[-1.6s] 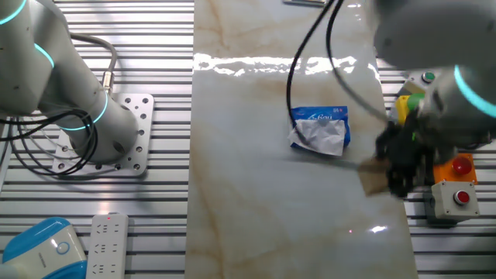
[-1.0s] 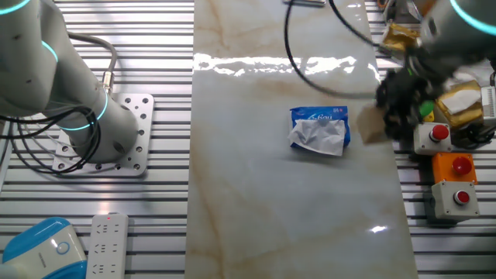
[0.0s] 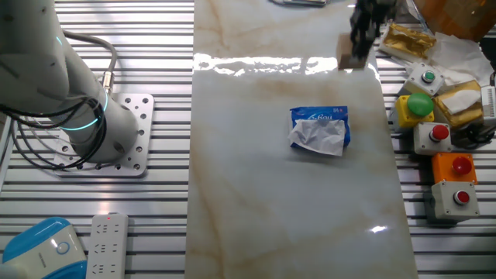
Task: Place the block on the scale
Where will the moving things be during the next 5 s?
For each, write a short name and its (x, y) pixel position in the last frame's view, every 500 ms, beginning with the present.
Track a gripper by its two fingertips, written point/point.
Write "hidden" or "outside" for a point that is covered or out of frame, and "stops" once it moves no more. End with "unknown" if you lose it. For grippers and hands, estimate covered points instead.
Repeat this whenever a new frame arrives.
wooden block: (352, 51) (356, 41) (360, 31) (361, 27) (360, 27) (360, 28) (359, 29) (359, 28) (360, 28) (352, 14) (331, 5)
gripper: (352, 38)/(352, 57) (362, 16)/(363, 34) (359, 17)/(359, 36) (360, 17)/(360, 36) (361, 16)/(362, 35) (358, 16)/(362, 36) (356, 17)/(364, 36) (357, 16)/(365, 36) (357, 16)/(364, 36) (351, 4)/(358, 23) outside/(332, 11)

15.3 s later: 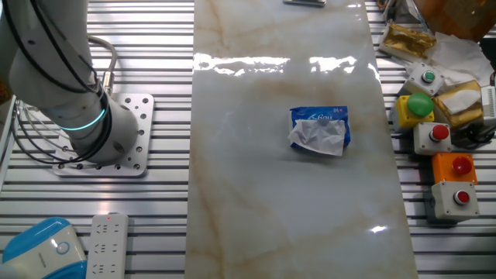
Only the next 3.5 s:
gripper: outside outside outside outside/(324, 1) outside outside outside outside

